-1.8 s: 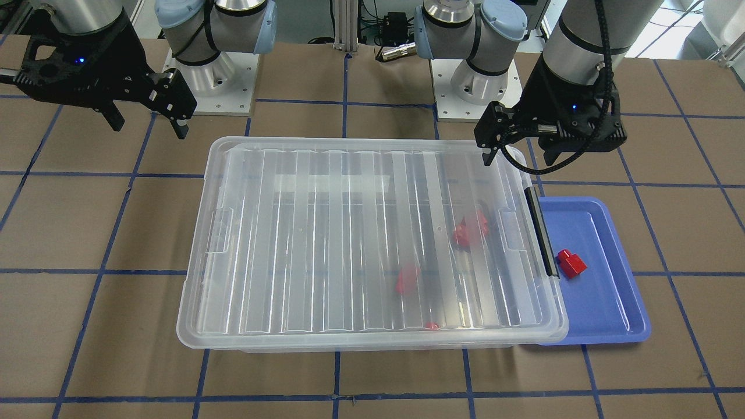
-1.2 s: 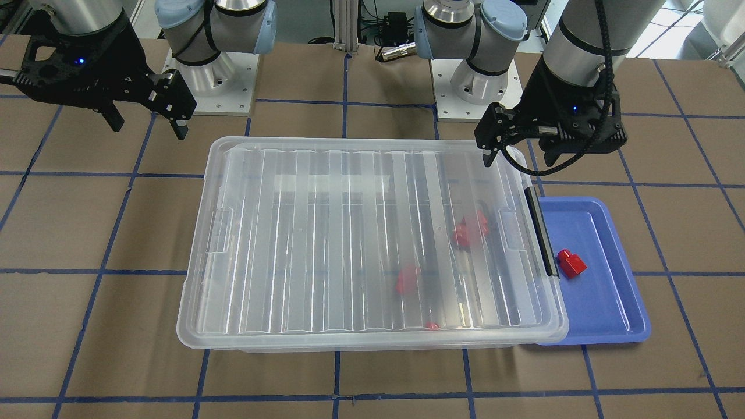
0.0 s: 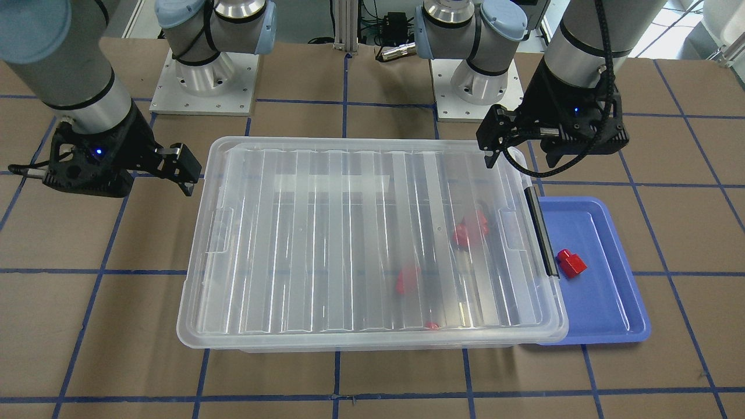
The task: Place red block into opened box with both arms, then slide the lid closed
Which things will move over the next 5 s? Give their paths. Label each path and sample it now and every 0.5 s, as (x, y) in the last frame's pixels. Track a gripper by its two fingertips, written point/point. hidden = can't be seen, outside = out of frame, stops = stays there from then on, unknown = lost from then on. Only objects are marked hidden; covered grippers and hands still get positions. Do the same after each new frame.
clear plastic lid: (368, 240) (368, 240) (367, 240) (364, 240) (361, 240) (336, 240) (307, 240) (282, 240) (261, 239) (250, 239) (242, 239)
red block: (570, 263) (570, 263) (570, 263) (570, 263) (570, 263) (570, 263) (571, 263) (572, 265) (586, 268) (561, 259) (518, 245)
robot's left gripper: (546, 164)/(490, 164) (555, 169)/(500, 170) (601, 201)/(548, 199) (627, 240)/(575, 235) (648, 264)/(599, 260) (622, 257)/(580, 258) (593, 252)/(556, 257) (584, 258)/(555, 262) (592, 263)/(578, 265) (618, 237)/(599, 238) (529, 226)/(510, 228)
robot's right gripper: (191, 190)/(136, 184) (200, 218)/(148, 214) (210, 224)/(160, 221) (212, 229)/(163, 226) (208, 231)/(159, 228) (176, 235)/(127, 231) (149, 236)/(97, 232) (120, 236)/(66, 234) (95, 233)/(40, 233) (75, 233)/(18, 234) (70, 234)/(12, 236)

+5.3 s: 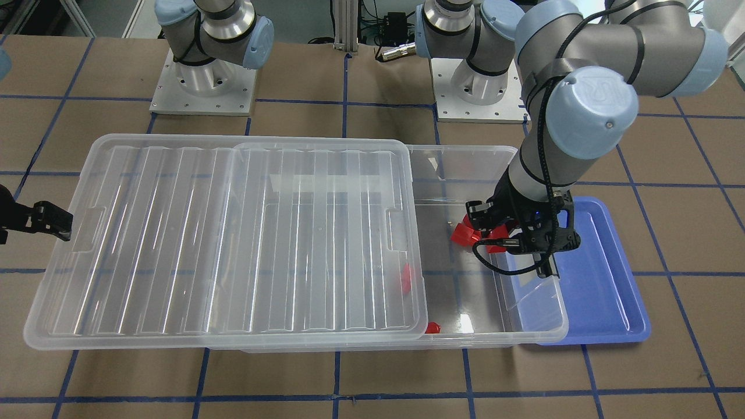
red block: (496, 239) (476, 249) (467, 259) (460, 270) stops
robot's left gripper: (504, 230)/(485, 232) (483, 244)/(466, 244) (472, 256)/(456, 256) (470, 260)/(454, 260) (494, 272)/(456, 273) (508, 248)/(460, 248) (526, 194)/(472, 193) (534, 170)/(477, 169) stops
robot's right gripper: (69, 235)/(10, 237) (63, 234)/(2, 236) (36, 216)/outside (31, 213)/outside (32, 212)/outside (37, 213)/outside (44, 225)/outside (36, 228)/outside (49, 231)/outside (58, 228)/(4, 228) (69, 227)/(14, 228)

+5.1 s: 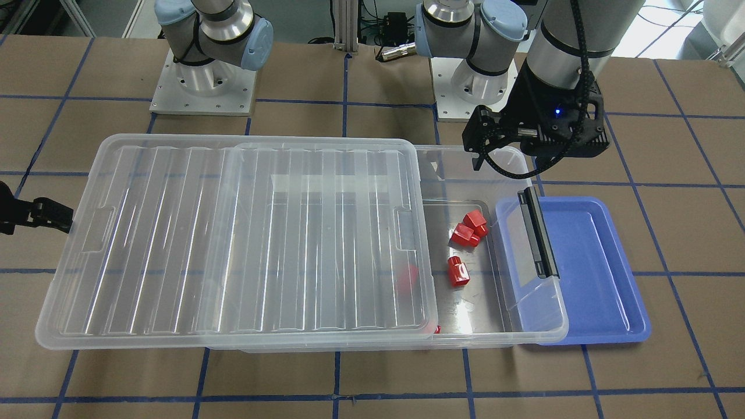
clear plastic lid: (248, 239) (268, 239) (288, 240) (311, 240) (334, 240) (350, 240) (362, 240) stops
robot's right gripper: (72, 227)/(17, 228) (93, 228)/(39, 228) (114, 230)/(62, 227) (137, 231)/(85, 227) (162, 233)/(111, 226) (179, 233)/(129, 225) (188, 234)/(138, 226) (190, 234)/(141, 225) (190, 233)/(141, 225) (176, 220)/(123, 211) (173, 155)/(116, 146)

